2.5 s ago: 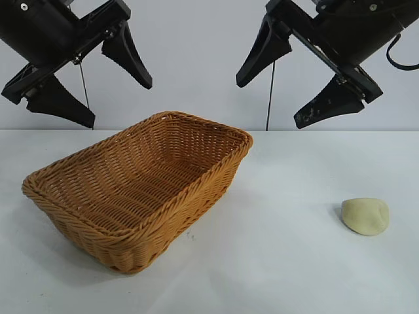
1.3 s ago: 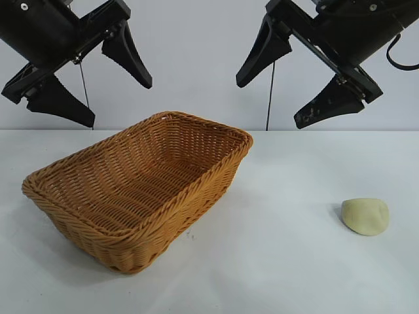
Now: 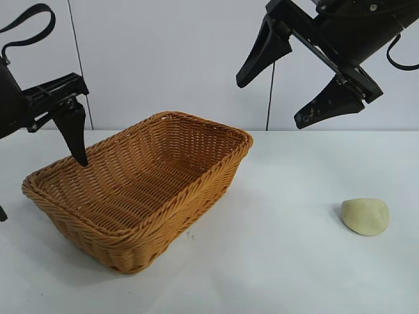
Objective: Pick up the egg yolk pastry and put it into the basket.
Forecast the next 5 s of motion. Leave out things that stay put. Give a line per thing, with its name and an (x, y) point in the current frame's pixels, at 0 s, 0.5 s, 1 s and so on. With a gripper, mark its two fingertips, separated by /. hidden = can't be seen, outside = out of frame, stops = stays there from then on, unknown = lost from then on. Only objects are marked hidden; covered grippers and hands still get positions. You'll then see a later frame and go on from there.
brown wicker basket: (137, 188) (143, 188) (152, 188) (169, 172) (196, 177) (198, 193) (198, 199) stops
robot's left gripper: (13, 208)/(71, 173) (52, 255)/(99, 219) (62, 250)/(91, 228) (74, 210)/(84, 204) (100, 184)/(108, 181) (104, 195)/(113, 193) (105, 205)/(115, 202) (86, 169)/(127, 159) (35, 123)/(78, 121) outside/(5, 122) outside

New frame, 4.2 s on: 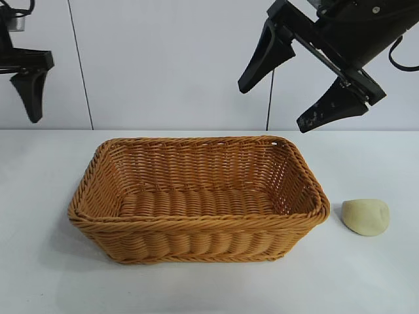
pale yellow egg yolk pastry: (365, 217) (365, 217) (365, 217) (365, 217) (365, 217) (365, 217) (365, 217) (365, 217) (366, 215) (370, 194) (378, 120)
robot's left gripper: outside/(28, 122) outside/(1, 111) outside outside stops
robot's right gripper: (263, 105)/(301, 126) (263, 105)/(301, 126) (264, 107)/(302, 127) (264, 107)/(302, 127) (264, 107)/(302, 127) (273, 110)/(312, 126) (372, 111)/(418, 113) (368, 176)/(412, 179) (367, 222)/(398, 224) (379, 209)/(391, 209) (390, 125)/(402, 126)

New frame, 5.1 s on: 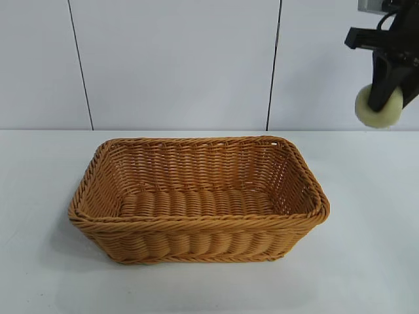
pale yellow egg yolk pastry: (378, 106) (290, 128) (207, 154) (203, 194) (205, 204) stops
robot's right gripper: (389, 112)/(401, 112) (334, 100)/(345, 100) (213, 152)/(224, 150) (210, 203)/(220, 201) (207, 202)/(224, 197) (190, 156)/(225, 148) (244, 94)/(278, 89) (351, 84)/(389, 83) (384, 102)/outside outside outside

